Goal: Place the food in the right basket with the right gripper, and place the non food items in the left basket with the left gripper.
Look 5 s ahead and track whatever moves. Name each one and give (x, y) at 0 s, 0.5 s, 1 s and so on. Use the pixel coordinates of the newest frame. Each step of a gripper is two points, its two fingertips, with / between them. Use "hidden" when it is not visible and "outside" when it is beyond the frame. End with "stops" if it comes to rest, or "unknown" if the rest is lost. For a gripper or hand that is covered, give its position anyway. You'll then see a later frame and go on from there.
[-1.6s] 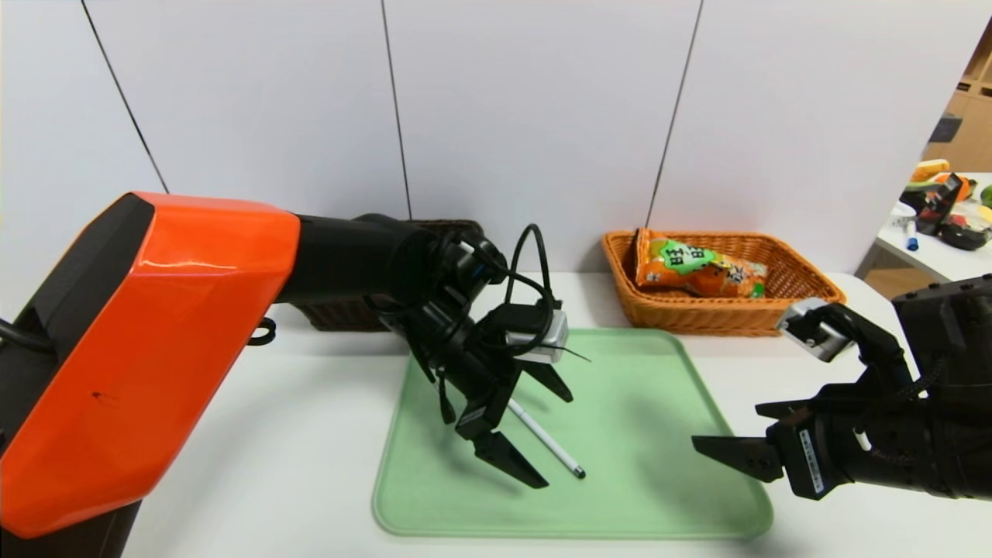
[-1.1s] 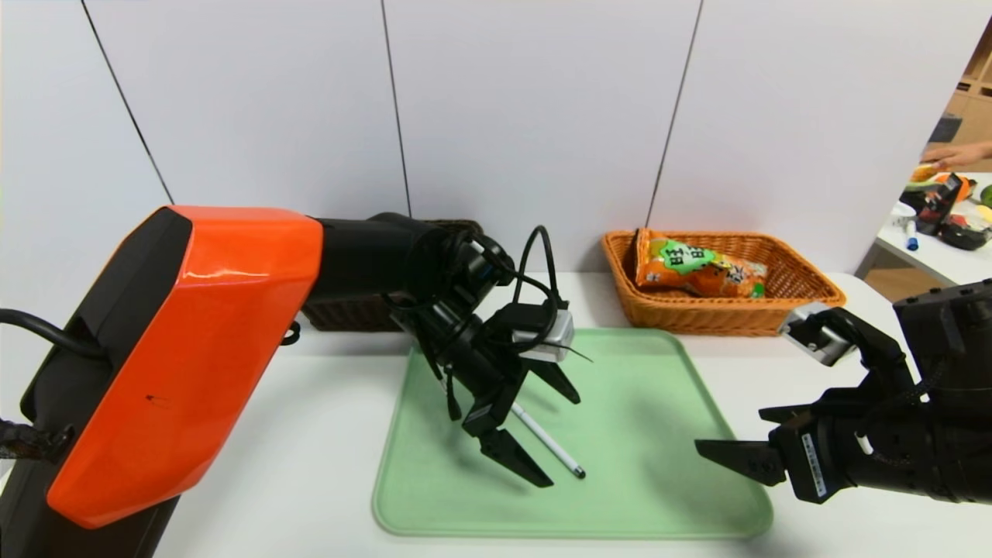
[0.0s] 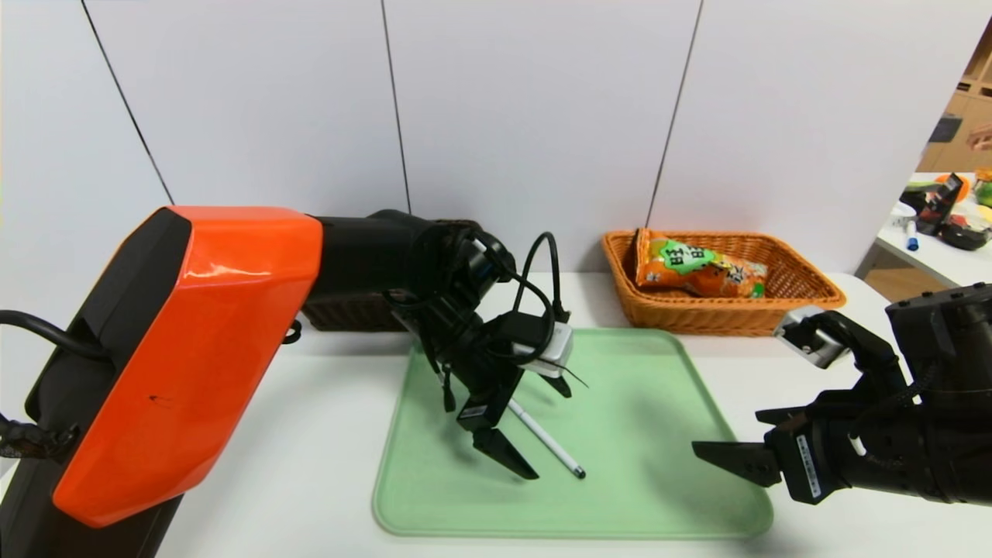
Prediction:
robot's left gripper: (562, 400)/(532, 478) (554, 419)/(524, 496) (553, 421)/(525, 497) (552, 421)/(528, 496) (556, 420)/(532, 495) (562, 415)/(537, 489) (564, 414)/(539, 488) (561, 414)/(537, 487) (561, 415)/(536, 488) (559, 421)/(540, 478) (550, 447)/(550, 448)

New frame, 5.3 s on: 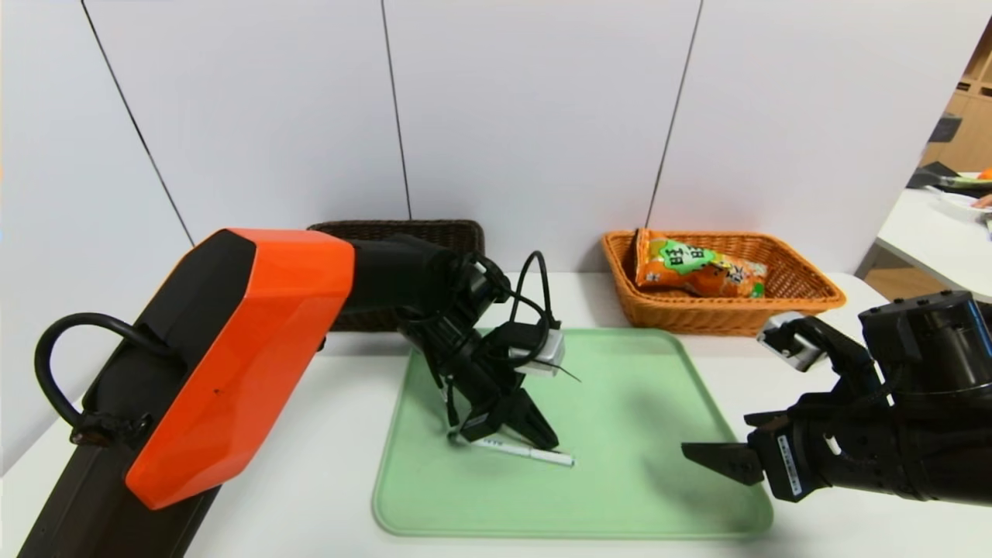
white pen: (511, 450) (507, 480) stops
robot's left gripper: (550, 446)/(550, 448) (552, 441)/(551, 443) (549, 426)/(549, 427) (534, 423)/(532, 434) (508, 414)/(498, 466) (486, 414)/(499, 481) (478, 435)/(537, 506) (497, 436)/(553, 516) (496, 427)/(544, 509) (507, 407)/(550, 487) (507, 400)/(544, 482)
robot's right gripper: (692, 454)/(752, 424) (691, 454)/(751, 423) (690, 451)/(751, 420) (690, 446)/(751, 415) (688, 442)/(747, 411) (682, 429)/(740, 398) (682, 428)/(740, 398) (683, 430)/(741, 399) stops

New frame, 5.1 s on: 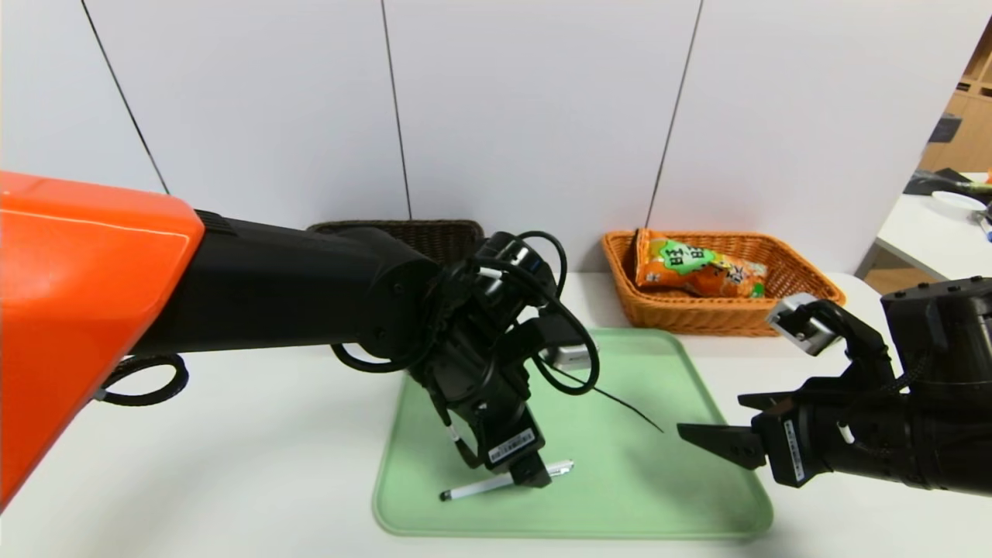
robot's left gripper: (503, 399)/(539, 480) (497, 408)/(531, 491) (493, 409)/(526, 492) (488, 414)/(525, 496) stops

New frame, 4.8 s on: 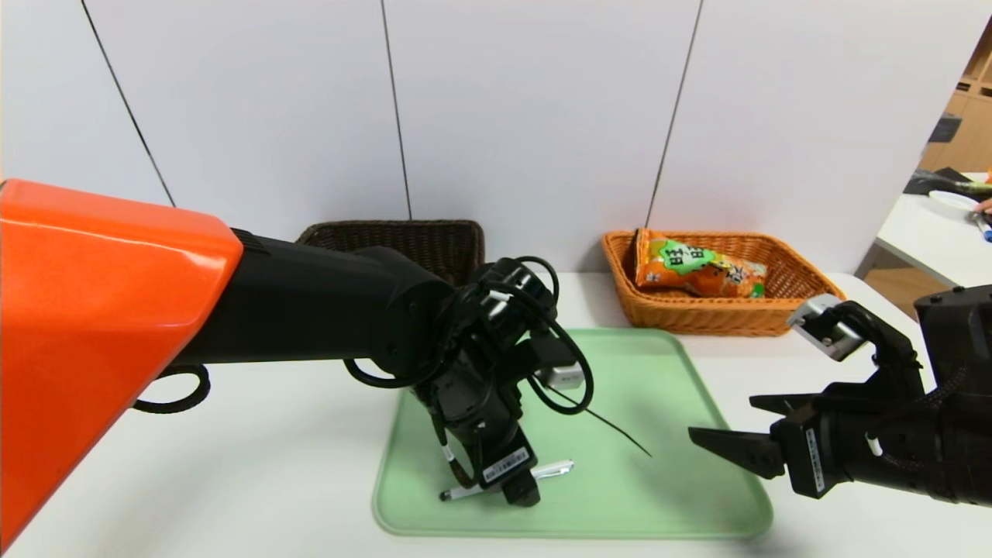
white pen: (507, 480) (507, 480) (504, 473) (501, 464) (500, 445) (485, 389) (441, 298) (399, 256) (368, 241) (354, 235) (368, 248)
robot's left gripper: (490, 419)/(528, 500) (489, 421)/(526, 503) (499, 442)/(514, 478) (505, 459)/(506, 462) (507, 445)/(508, 448) (487, 377)/(488, 379) (444, 286)/(446, 287) (398, 242)/(400, 243) (361, 232)/(363, 232) (361, 232)/(362, 233) (370, 248)/(371, 249)

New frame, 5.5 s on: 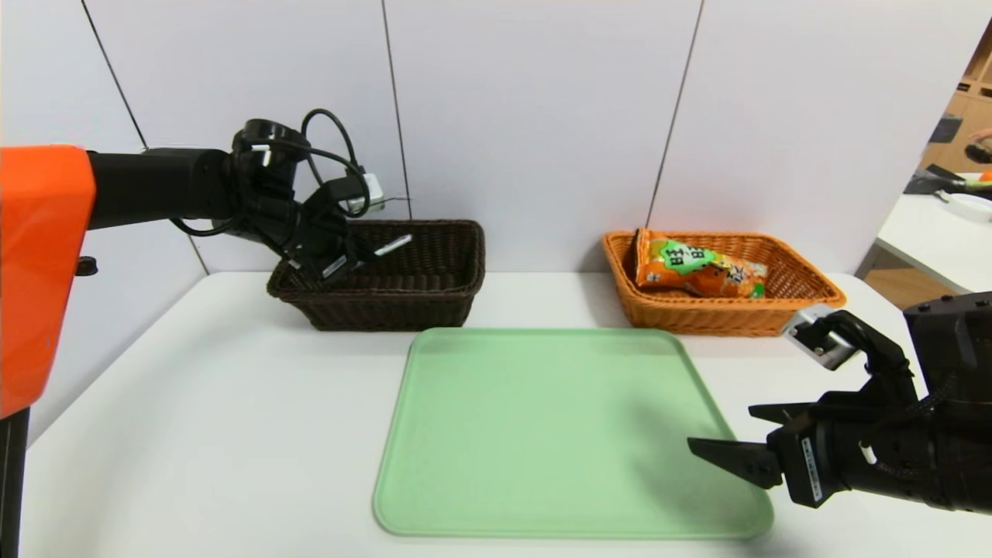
white pen: (370, 256) (380, 274) (387, 285) stops
robot's left gripper: (375, 258)/(376, 260) (381, 262)/(382, 264) (378, 250)/(387, 271) (356, 217)/(388, 237) (295, 252)/(349, 263) (222, 310)/(290, 327) (131, 405)/(213, 438) (68, 468)/(159, 512) (20, 528)/outside outside outside
robot's right gripper: (698, 449)/(757, 415) (693, 446)/(752, 413) (692, 447)/(751, 414) (697, 438)/(756, 405) (723, 416)/(784, 380) (777, 428)/(838, 382) (857, 464)/(914, 401) (969, 485)/outside outside outside outside

